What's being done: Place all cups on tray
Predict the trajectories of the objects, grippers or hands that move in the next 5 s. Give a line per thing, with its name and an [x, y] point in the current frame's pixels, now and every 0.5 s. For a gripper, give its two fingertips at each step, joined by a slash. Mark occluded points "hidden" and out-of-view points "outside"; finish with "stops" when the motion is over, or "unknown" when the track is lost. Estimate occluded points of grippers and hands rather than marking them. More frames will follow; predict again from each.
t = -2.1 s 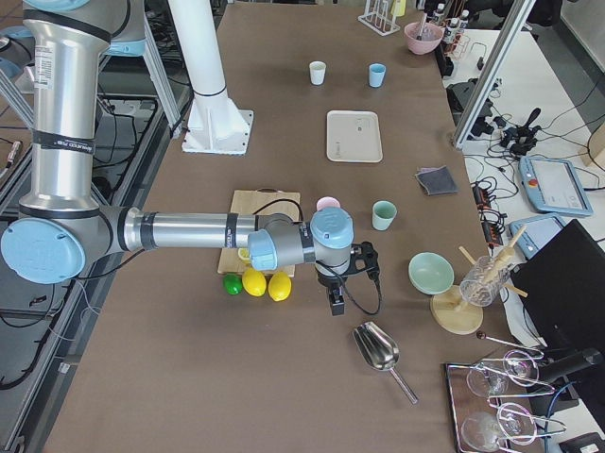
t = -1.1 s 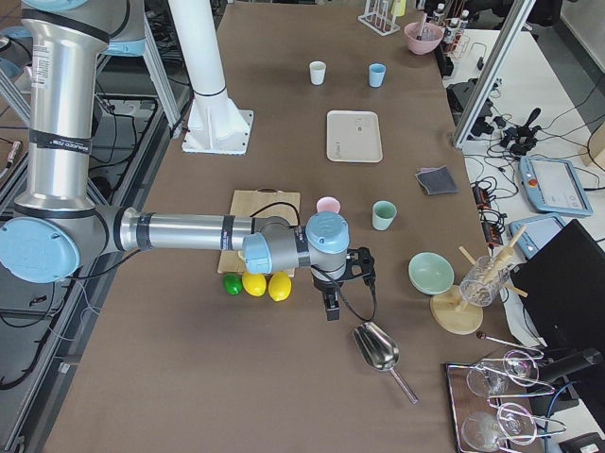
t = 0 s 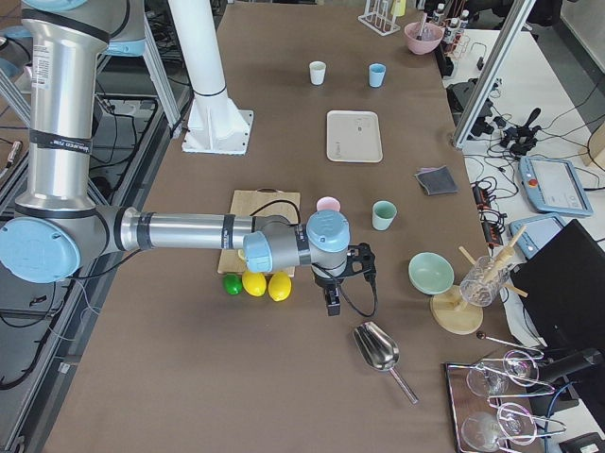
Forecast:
pink cup: [328, 211] [328, 211] [328, 211] [328, 211] [328, 211] [328, 211] [328, 211] [328, 211] [331, 204] [344, 167] [346, 146]
right gripper: [334, 315]/[334, 310] [334, 308]/[334, 303] [334, 300]/[334, 296] [335, 293]/[335, 288] [334, 273]/[334, 268] [334, 253]/[334, 247] [334, 234]/[334, 228] [333, 227]/[333, 220] [335, 214]/[334, 207] [348, 177]/[347, 170] [349, 155]/[348, 148]
left gripper: outside outside outside outside outside outside [337, 34]/[337, 31] [333, 39]/[333, 36] [329, 45]/[329, 42] [322, 56]/[322, 52] [317, 65]/[317, 61]

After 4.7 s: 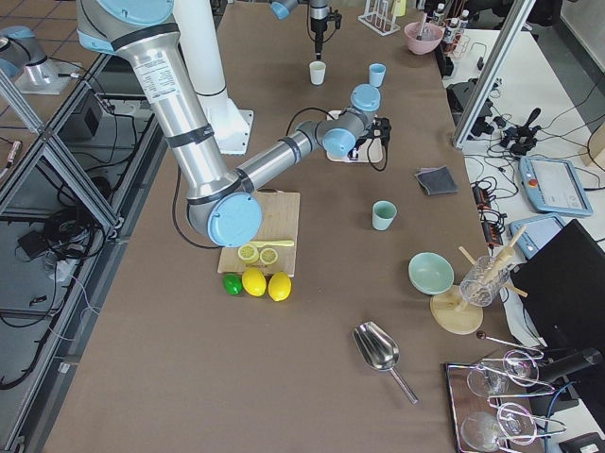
green cup: [384, 215] [384, 215] [384, 215] [384, 215] [384, 215] [384, 215] [384, 213] [383, 209] [382, 205] [380, 190] [376, 155]
cream white cup: [318, 73] [319, 74] [327, 81] [334, 89] [342, 96] [347, 107] [350, 113] [350, 113] [350, 113] [350, 113] hidden
right gripper: [354, 160]/[353, 153] [348, 152]/[347, 146] [351, 153]/[351, 147] [355, 155]/[355, 148] [360, 160]/[360, 153] [379, 199]/[379, 192] [390, 220]/[389, 213] [390, 217]/[389, 209] [389, 214]/[388, 206] [386, 198]/[385, 191] [380, 161]/[379, 154]
left gripper: [319, 60]/[319, 57] [318, 69]/[318, 65] [326, 76]/[326, 72] [335, 83]/[335, 80] [343, 91]/[343, 87] [347, 100]/[347, 96] [354, 100]/[354, 97] [362, 88]/[362, 84] [371, 76]/[371, 72] [378, 67]/[378, 63] [381, 65]/[381, 61]

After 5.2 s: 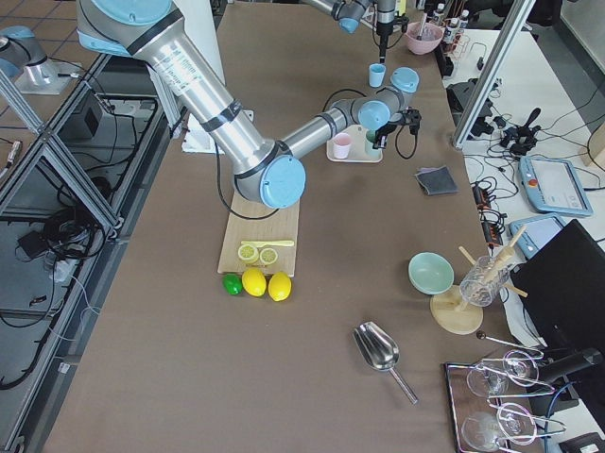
blue cup: [376, 76] [376, 76] [376, 77] [377, 82] [374, 92] [371, 103] [368, 114] stops
right gripper: [378, 149]/[377, 143] [371, 144]/[370, 137] [370, 142]/[369, 135] [372, 142]/[372, 136] [380, 155]/[381, 149] [389, 169]/[389, 163] [397, 183]/[398, 177] [411, 228]/[412, 223] [414, 272]/[414, 266] [412, 311]/[411, 304] [407, 313]/[406, 307]
left gripper: [382, 64]/[382, 60] [377, 68]/[377, 64] [376, 70]/[376, 67] [379, 75]/[379, 71] [378, 82]/[378, 78] [377, 89]/[377, 85] [375, 95]/[375, 92] [373, 60]/[373, 57] outside outside outside

